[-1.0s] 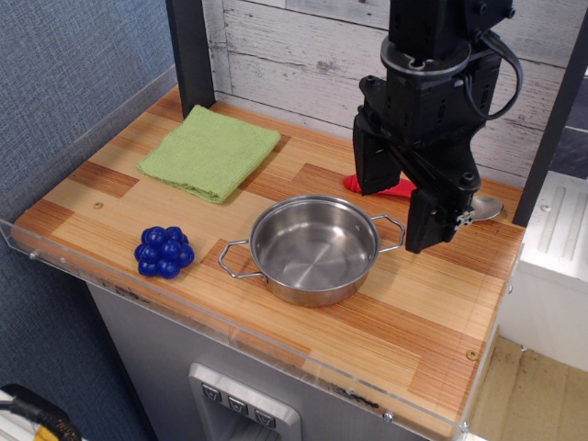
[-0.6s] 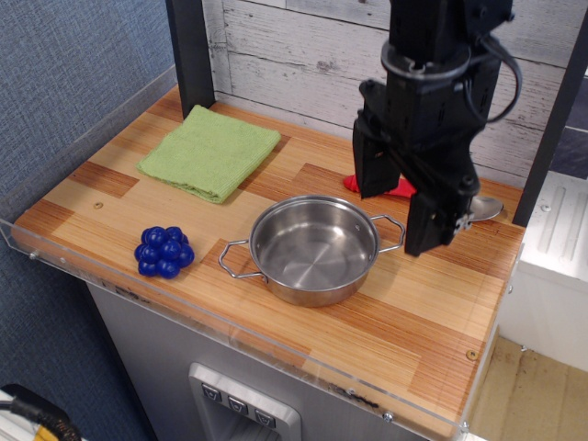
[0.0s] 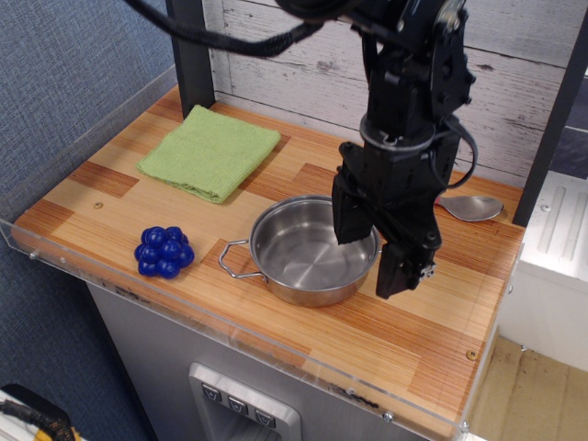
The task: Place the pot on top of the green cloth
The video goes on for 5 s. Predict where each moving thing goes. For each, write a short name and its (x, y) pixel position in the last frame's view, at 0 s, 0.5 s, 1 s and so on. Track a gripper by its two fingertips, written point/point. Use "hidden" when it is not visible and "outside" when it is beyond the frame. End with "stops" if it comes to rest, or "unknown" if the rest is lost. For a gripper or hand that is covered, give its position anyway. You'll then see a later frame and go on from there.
steel pot with two handles: (313, 250) (313, 250) (313, 250) (312, 245) (307, 234) (272, 184) (241, 130) (218, 134) (204, 139) (199, 139) (198, 140)
black robot gripper: (353, 239)/(392, 293) (345, 264)/(375, 311) (337, 286)/(355, 320) (332, 281)/(343, 299) (327, 259)/(339, 280) (294, 206)/(305, 225) (263, 151)/(274, 167) (240, 151)/(250, 167) (226, 153)/(235, 168) (215, 149)/(234, 166) (205, 142)/(238, 162)

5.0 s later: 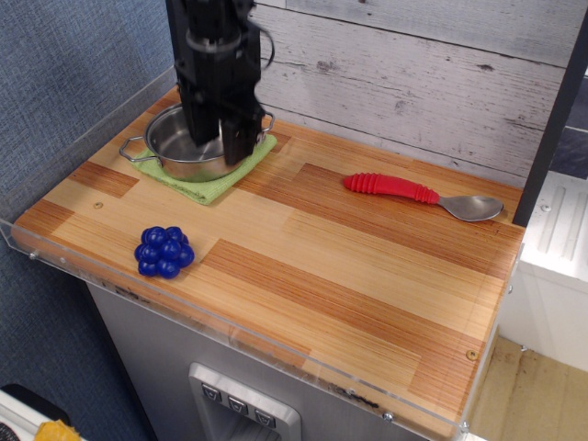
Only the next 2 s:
black robot gripper: (205, 142)/(238, 162) (196, 126)/(245, 144) (191, 111)/(252, 121) (257, 117)/(322, 127) (304, 124)/(373, 137)

